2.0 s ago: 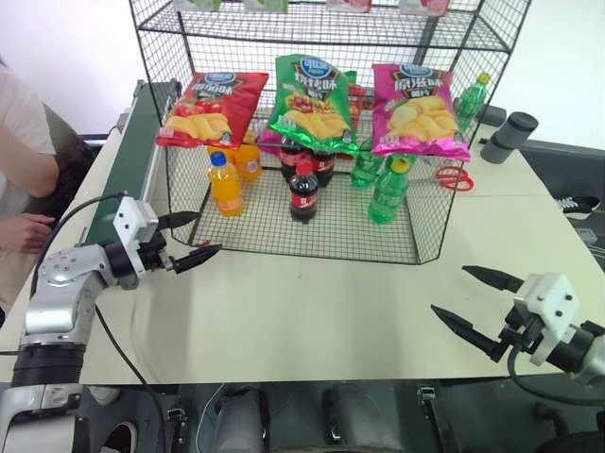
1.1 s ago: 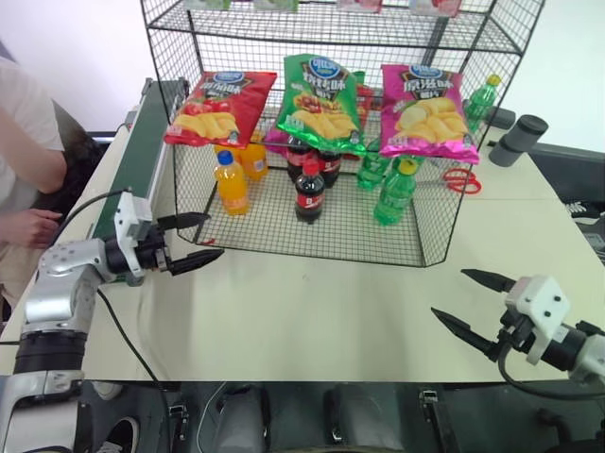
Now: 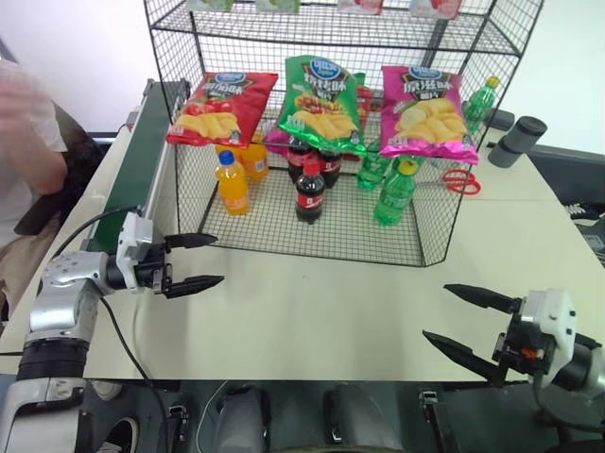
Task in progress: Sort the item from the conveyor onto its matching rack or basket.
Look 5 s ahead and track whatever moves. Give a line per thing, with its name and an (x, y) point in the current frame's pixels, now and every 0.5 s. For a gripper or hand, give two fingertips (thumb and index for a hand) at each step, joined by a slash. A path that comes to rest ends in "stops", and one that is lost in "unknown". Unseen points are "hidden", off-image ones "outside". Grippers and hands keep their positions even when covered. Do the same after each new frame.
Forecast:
green chip bag: (322, 105) (323, 105) (163, 113) (40, 111) (49, 127) (96, 118) (144, 108) (147, 117) (141, 134) (135, 150) (127, 171)
left gripper: (218, 239)/(225, 277) (218, 233)/(227, 273) (220, 234)/(230, 273) (220, 233)/(231, 272) (216, 226)/(230, 263) (210, 225)/(226, 260) (205, 224)/(223, 257) (178, 219)/(201, 254) (135, 241)/(159, 285) (69, 240)/(99, 280) (72, 236)/(102, 275)
right gripper: (443, 286)/(422, 330) (441, 276)/(418, 319) (440, 276)/(415, 319) (430, 269)/(406, 312) (423, 262)/(398, 306) (420, 262)/(395, 306) (416, 262)/(392, 306) (388, 253)/(370, 299) (349, 243)/(338, 291) (326, 249)/(318, 300) (328, 249)/(319, 300)
hand on the right: (28, 80)/(19, 66) (288, 125)/(311, 109) (98, 107)/(119, 85) (45, 142)/(55, 156) (15, 93)/(36, 102) (57, 111)/(75, 109) (99, 130)/(114, 116) (59, 208)/(64, 218) (55, 212)/(56, 221) (55, 211)/(58, 220) (54, 206)/(61, 216)
hand on the left: outside (17, 57)/(1, 34) outside (55, 115)/(78, 120) (45, 80)/(70, 100) (33, 78)/(44, 82) (21, 76)/(18, 64) outside outside outside outside

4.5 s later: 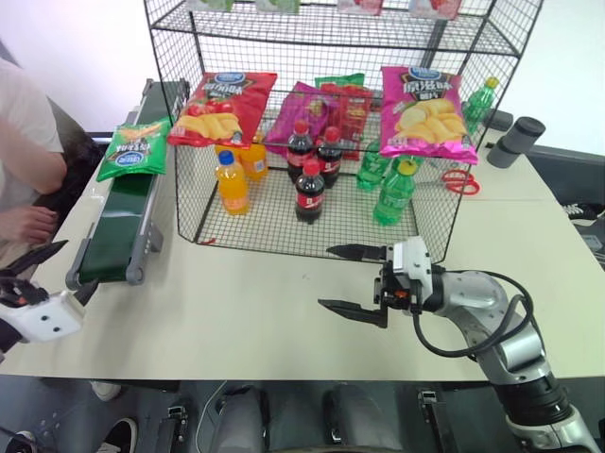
green chip bag: (135, 150) (127, 171) (119, 193) (112, 209) (110, 217) (108, 225) (138, 243) (216, 243) (288, 229) (308, 229) (311, 228)
left gripper: (69, 240)/(99, 280) (72, 236)/(102, 275) (75, 232)/(104, 270) (80, 231)/(106, 265) (92, 233)/(108, 257) (105, 235)/(110, 249) (128, 238)/(129, 244) (200, 221)/(197, 228) (256, 187)/(251, 194) (276, 186)/(271, 193) (267, 185)/(264, 194)
right gripper: (326, 249)/(318, 300) (328, 249)/(319, 300) (330, 249)/(321, 299) (332, 248)/(322, 298) (336, 246)/(324, 296) (339, 244)/(326, 293) (349, 238)/(335, 285) (370, 254)/(361, 295) (389, 238)/(393, 264) (374, 253)/(356, 272) (351, 258)/(345, 263)
hand on the right: (55, 211)/(58, 220) (54, 206)/(61, 216) (52, 200)/(64, 212) (51, 198)/(64, 209) (51, 198)/(64, 208) (51, 197)/(63, 207) (46, 202)/(58, 210) outside (50, 200)/(61, 210) stops

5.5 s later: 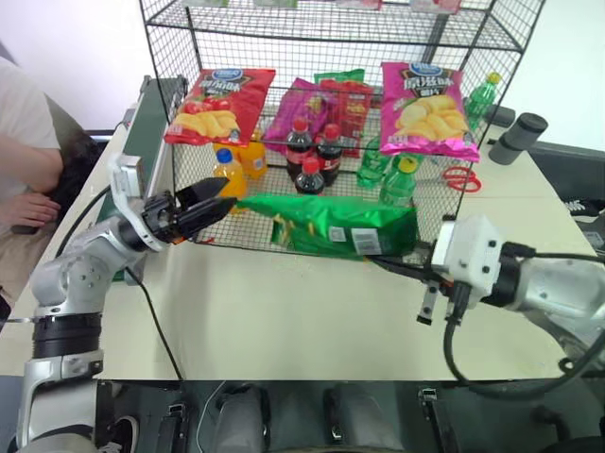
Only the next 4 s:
green chip bag: (333, 225) (348, 110) (348, 115) (342, 102) (325, 98) (308, 94) (309, 105) (314, 108) (318, 108)
left gripper: (229, 179)/(237, 199) (229, 169)/(251, 194) (229, 179)/(260, 206) (230, 181)/(263, 209) (234, 183)/(268, 211) (238, 184)/(272, 212) (244, 186)/(277, 217) (244, 199)/(268, 235) (207, 223)/(224, 256)
right gripper: (364, 243)/(363, 256) (391, 119)/(393, 130) (374, 121)/(377, 130) (364, 100)/(362, 114) (344, 81)/(338, 101) (323, 62)/(313, 87) (308, 92)/(280, 128) (364, 145)/(322, 178) (443, 257)/(414, 294)
hand on the right: (49, 197)/(60, 207) (45, 198)/(57, 208) (49, 196)/(60, 206) (40, 201)/(52, 210) (35, 204)/(47, 213) (30, 208)/(43, 216) (31, 206)/(43, 215) (37, 204)/(48, 213) (41, 203)/(52, 211)

